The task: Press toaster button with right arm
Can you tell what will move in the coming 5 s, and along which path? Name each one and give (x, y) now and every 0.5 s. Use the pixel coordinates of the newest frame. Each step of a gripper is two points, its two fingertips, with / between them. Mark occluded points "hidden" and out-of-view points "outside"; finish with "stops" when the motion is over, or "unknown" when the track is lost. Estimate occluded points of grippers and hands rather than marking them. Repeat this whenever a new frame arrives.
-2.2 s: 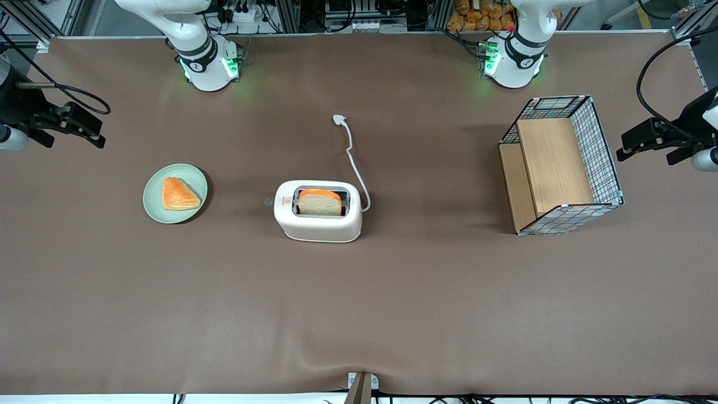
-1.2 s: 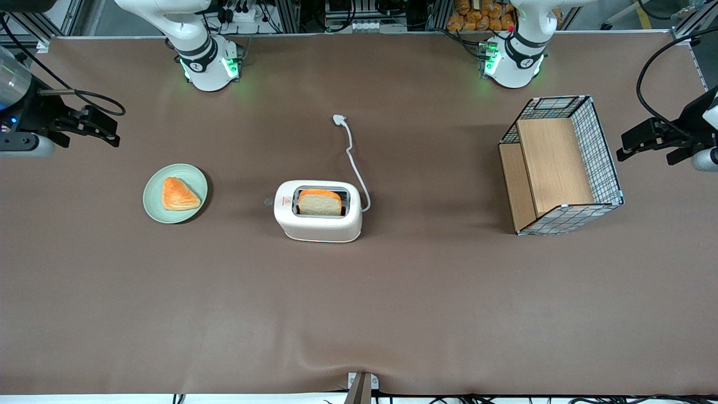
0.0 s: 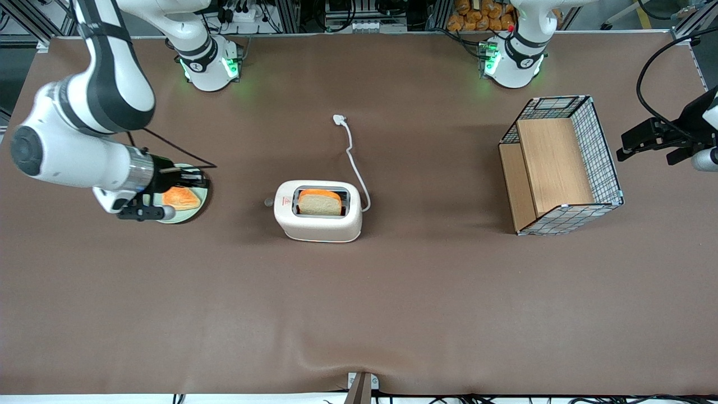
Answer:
gripper: (208, 184)/(209, 184) (244, 194)/(244, 194) (259, 199)/(259, 199) (263, 198)/(264, 198) (269, 197)/(270, 197) (270, 200)/(270, 200) (271, 202)/(271, 202) stops

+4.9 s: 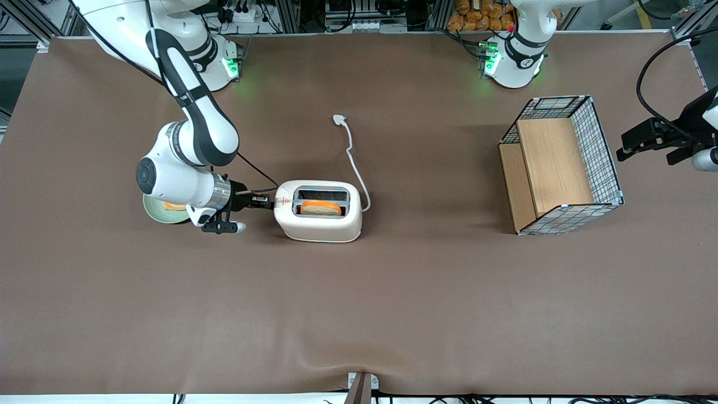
gripper: (274, 206)/(274, 206) (275, 208)/(275, 208) (275, 208)/(275, 208) (275, 208)/(275, 208) (275, 208)/(275, 208) (275, 208)/(275, 208) (275, 208)/(275, 208) (273, 207)/(273, 207) (250, 213)/(252, 213) (185, 221)/(208, 216) (118, 215)/(154, 207)

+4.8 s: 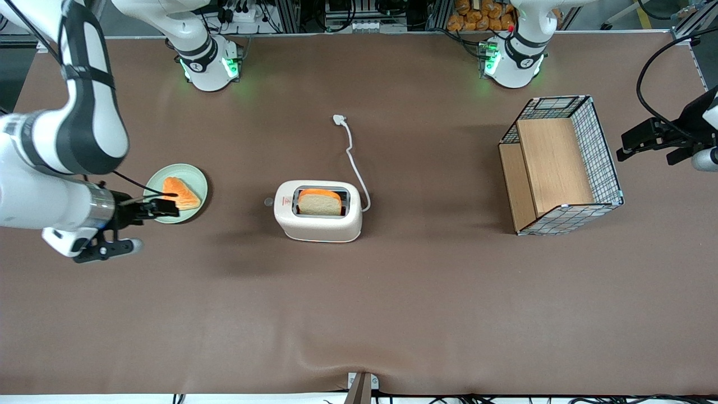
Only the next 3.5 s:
gripper: (143, 221)/(176, 213) (80, 207)/(118, 200) (43, 146)/(86, 143) (43, 143)/(88, 140) (38, 145)/(84, 143) stops

